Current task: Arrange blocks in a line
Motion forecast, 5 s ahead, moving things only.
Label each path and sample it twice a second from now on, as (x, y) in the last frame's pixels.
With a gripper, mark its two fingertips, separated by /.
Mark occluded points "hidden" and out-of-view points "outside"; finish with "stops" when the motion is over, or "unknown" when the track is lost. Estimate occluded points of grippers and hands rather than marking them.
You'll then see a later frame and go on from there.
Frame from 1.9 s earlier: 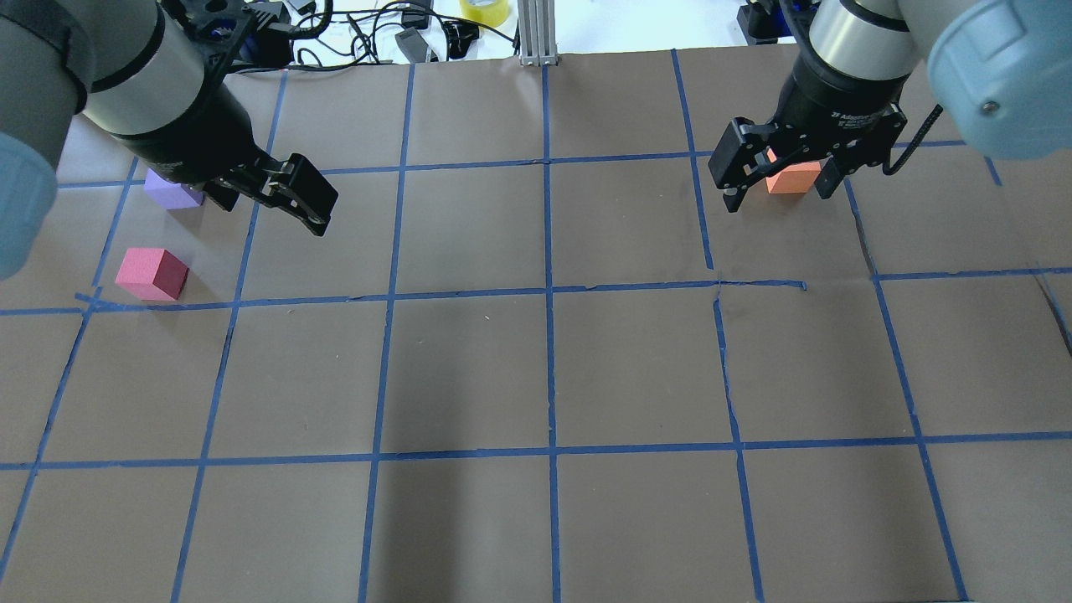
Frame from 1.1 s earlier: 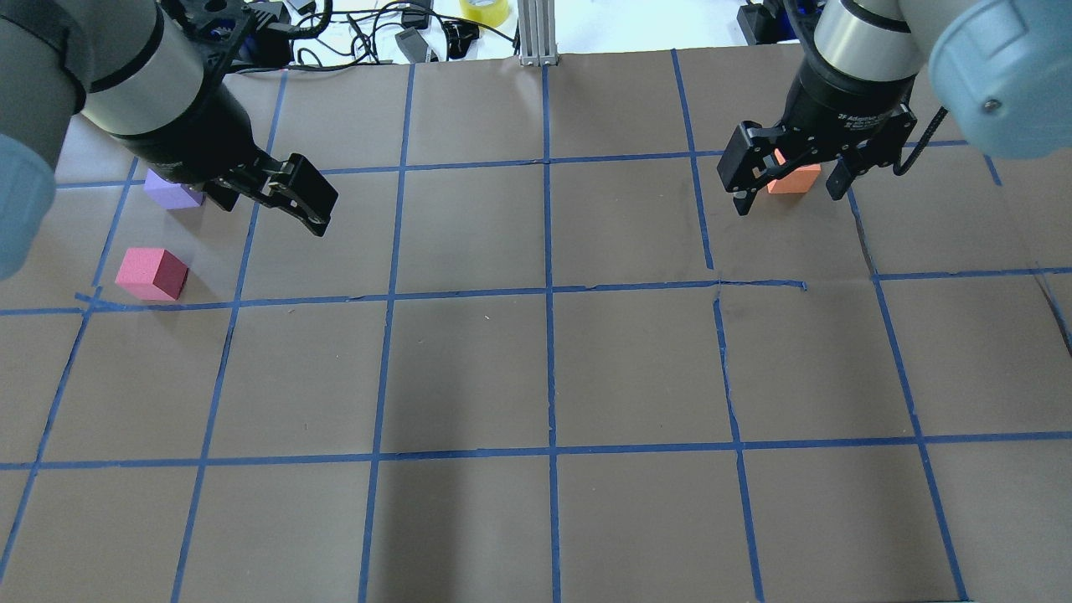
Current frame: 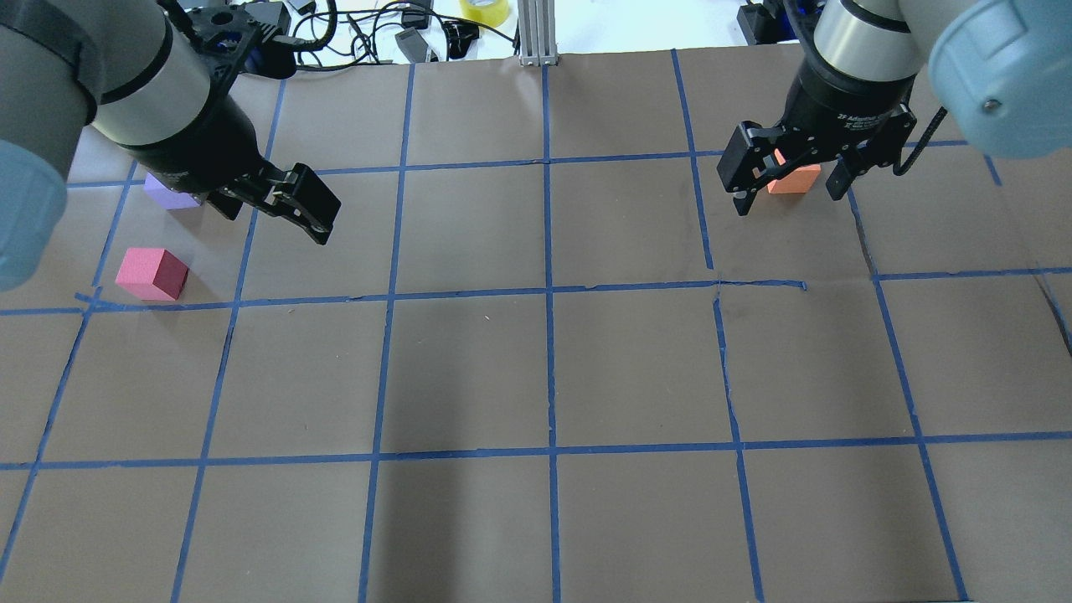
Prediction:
robot's right gripper: (743, 207)/(828, 194) (743, 202)/(828, 189) (759, 196)/(843, 184) (800, 174)/(880, 168) (795, 149)/(863, 138) (790, 152)/(850, 138) (781, 155)/(838, 142) (777, 154)/(833, 142) (775, 162)/(829, 151) (775, 166)/(820, 159) (773, 146)/(804, 143)

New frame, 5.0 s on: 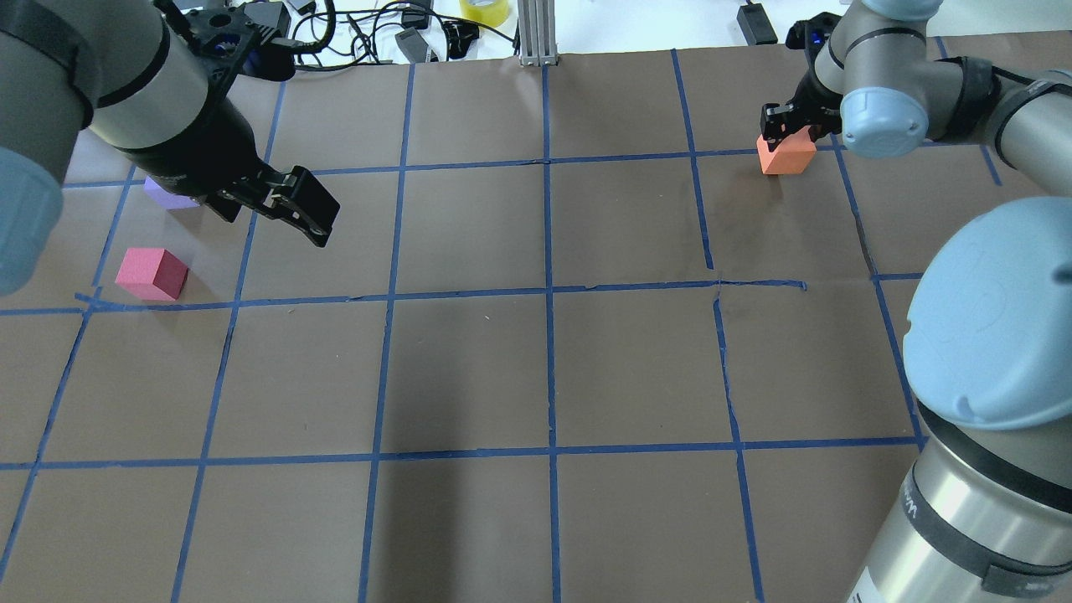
orange block: (786, 149) (732, 139) (610, 152) (565, 166) (535, 178) (528, 188) stops
robot's left gripper: (241, 214)/(323, 235) (241, 214)/(323, 235) (241, 214)/(323, 236) (241, 215)/(323, 236) (240, 214)/(323, 236) (240, 214)/(323, 236) (240, 214)/(322, 236) (234, 201)/(317, 223) (259, 149)/(339, 167) (370, 139)/(443, 145) (465, 167)/(528, 167)
robot's right gripper: (773, 146)/(805, 144) (695, 133)/(728, 134) (593, 148)/(626, 148) (534, 168)/(566, 164) (515, 182)/(546, 177) (512, 190)/(543, 185) (501, 190)/(553, 182) (510, 159)/(569, 154) (595, 109)/(665, 103) (723, 116)/(803, 108) (764, 126)/(847, 117)

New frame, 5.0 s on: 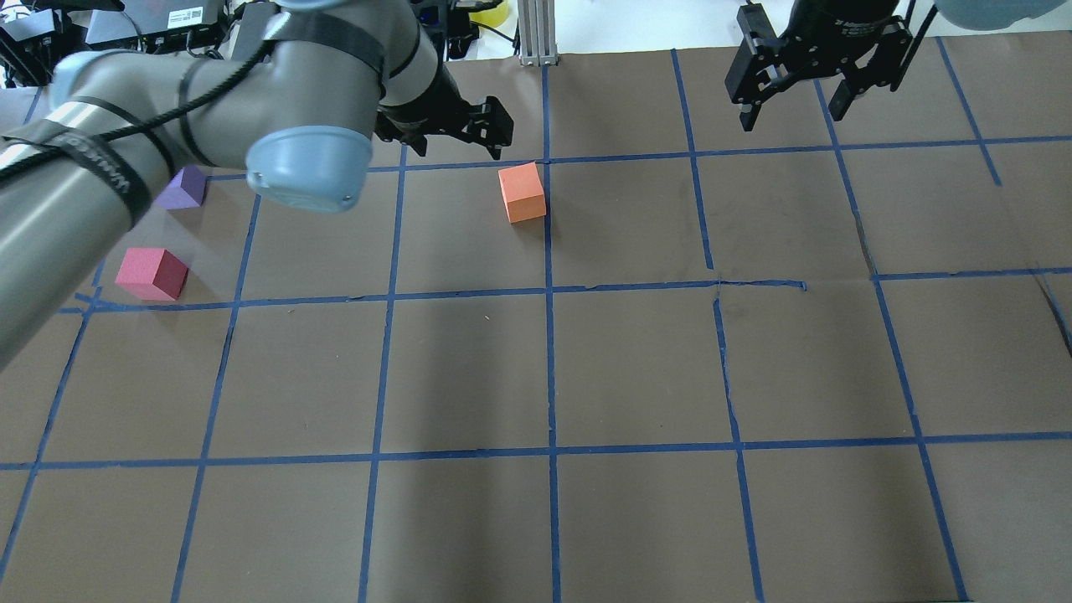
orange block: (523, 193) (523, 193) (523, 193) (526, 193) (466, 154) (363, 157) (253, 168) (151, 180) (155, 194) (159, 208) (163, 221)
purple block: (176, 183) (176, 183) (176, 183) (176, 183) hidden hidden hidden (175, 182) (164, 180) (153, 178) (142, 176)
robot's left gripper: (464, 167)/(528, 167) (488, 180)/(547, 176) (501, 194)/(552, 191) (506, 201)/(548, 199) (465, 161)/(498, 158) (313, 137)/(347, 135) (182, 157)/(212, 159) (136, 187)/(162, 192) (121, 214)/(147, 218) (126, 216)/(151, 219) (150, 228)/(175, 229)
robot's right gripper: (764, 126)/(847, 116) (744, 137)/(831, 128) (735, 185)/(824, 174) (738, 196)/(827, 185) stops

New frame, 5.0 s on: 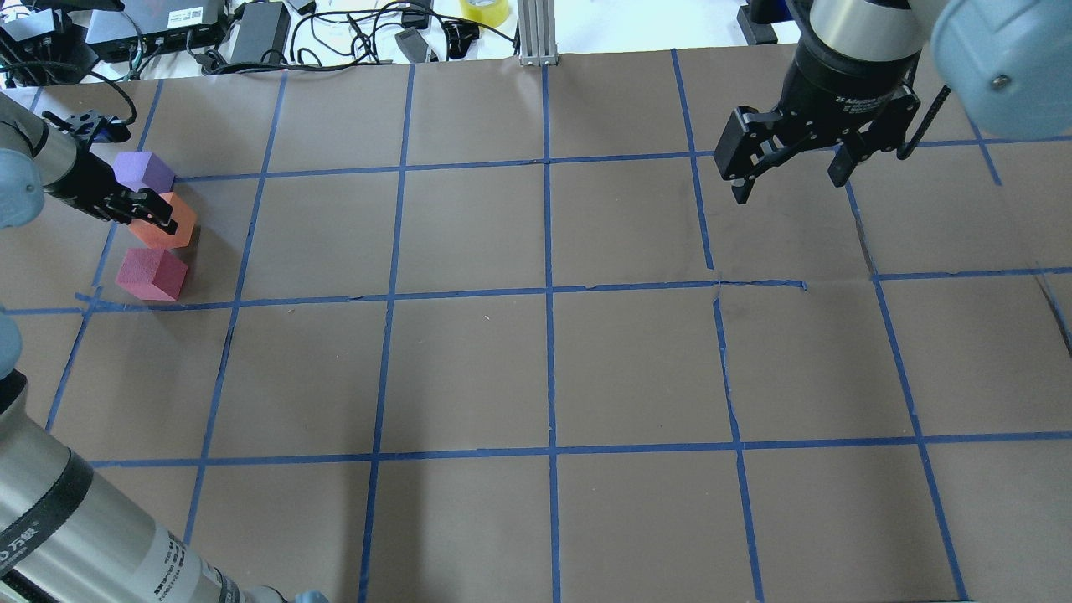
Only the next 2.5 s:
robot's left gripper: (150, 228)/(175, 229) (154, 233)/(180, 235) (141, 231)/(179, 238) (133, 206)/(179, 218) (181, 174)/(239, 186) (274, 164)/(342, 174)

